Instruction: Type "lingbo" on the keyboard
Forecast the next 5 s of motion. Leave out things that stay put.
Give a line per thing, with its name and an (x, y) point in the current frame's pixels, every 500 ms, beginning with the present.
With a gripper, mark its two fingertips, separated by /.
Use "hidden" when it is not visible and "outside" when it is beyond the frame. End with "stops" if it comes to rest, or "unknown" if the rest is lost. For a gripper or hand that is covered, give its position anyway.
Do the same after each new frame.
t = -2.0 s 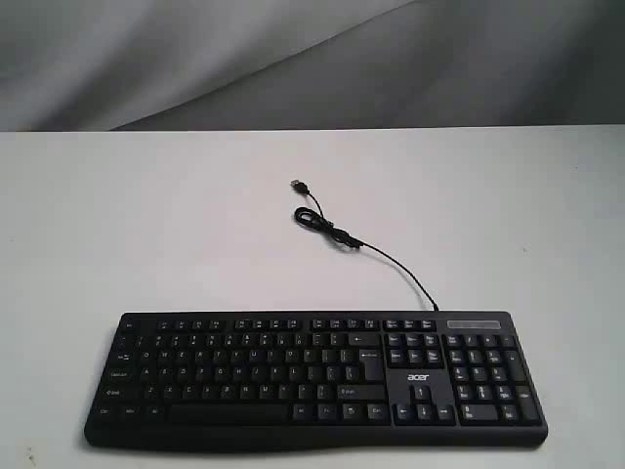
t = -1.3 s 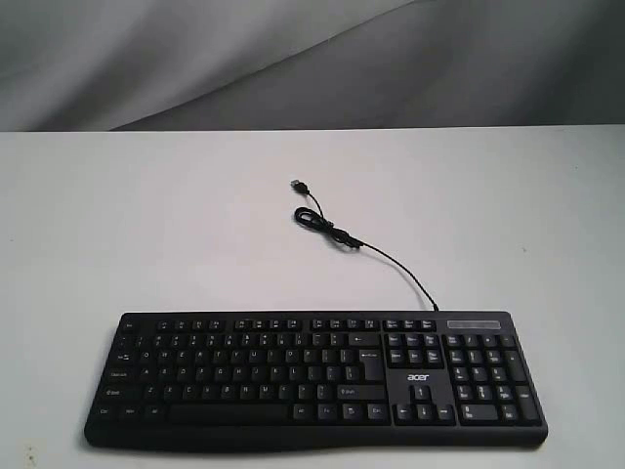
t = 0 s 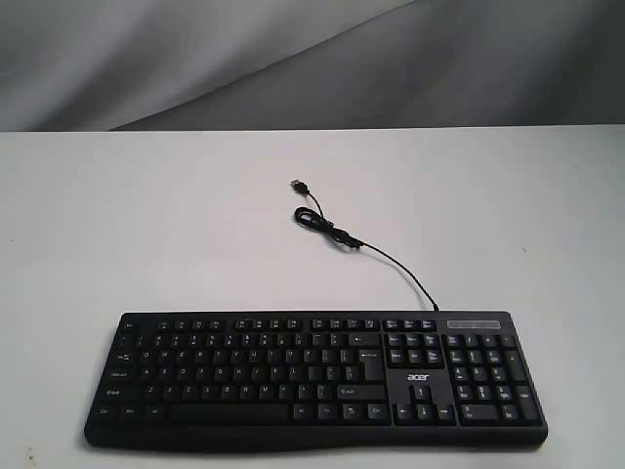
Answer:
robot's right gripper: outside (467, 159)/(467, 159) (322, 224)/(322, 224) (273, 311)/(273, 311) (269, 354)/(269, 354) (278, 364)/(278, 364) (285, 369)/(285, 369) (287, 371)/(287, 371) (287, 371)/(287, 371) (284, 369)/(284, 369) (260, 353)/(260, 353)

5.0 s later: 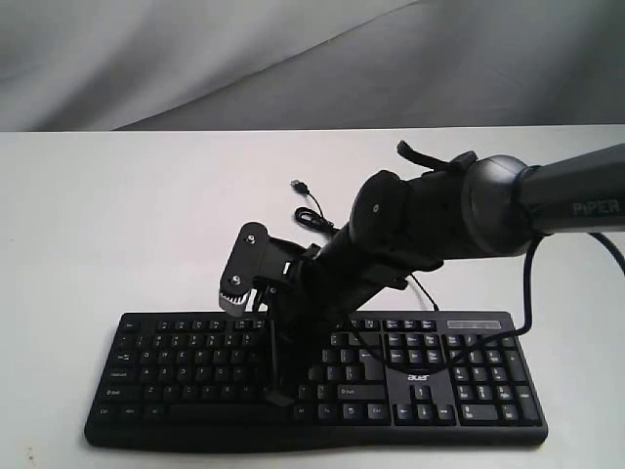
robot's right gripper: (260, 353)/(260, 353) (263, 354)/(263, 354) (264, 354)/(264, 354) (264, 354)/(264, 354) (237, 377)/(237, 377) (234, 389)/(234, 389) (234, 389)/(234, 389) (236, 391)/(236, 391) (238, 395)/(238, 395) (211, 362)/(211, 362) (208, 372)/(208, 372)

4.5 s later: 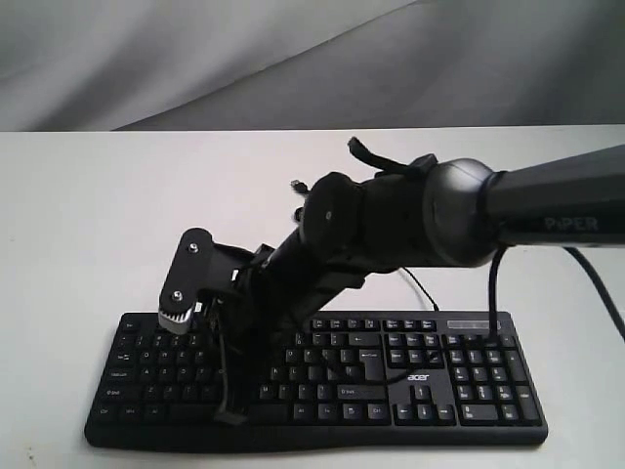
robot's right gripper: (211, 362)/(211, 362) (208, 372)/(208, 372) (208, 370)/(208, 370) (210, 374)/(210, 374) (208, 370)/(208, 370) (215, 378)/(215, 378) (212, 384)/(212, 384) (215, 390)/(215, 390) (214, 391)/(214, 391) (214, 379)/(214, 379) (284, 334)/(284, 334)

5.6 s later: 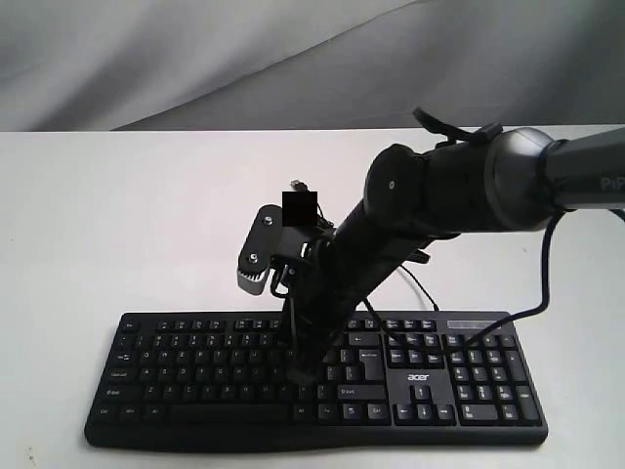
robot's right gripper: (282, 339)/(282, 339) (282, 341)/(282, 341) (280, 345)/(280, 345) (281, 355)/(281, 355) (281, 357)/(281, 357) (275, 324)/(275, 324) (290, 189)/(290, 189) outside (470, 100)/(470, 100) outside outside

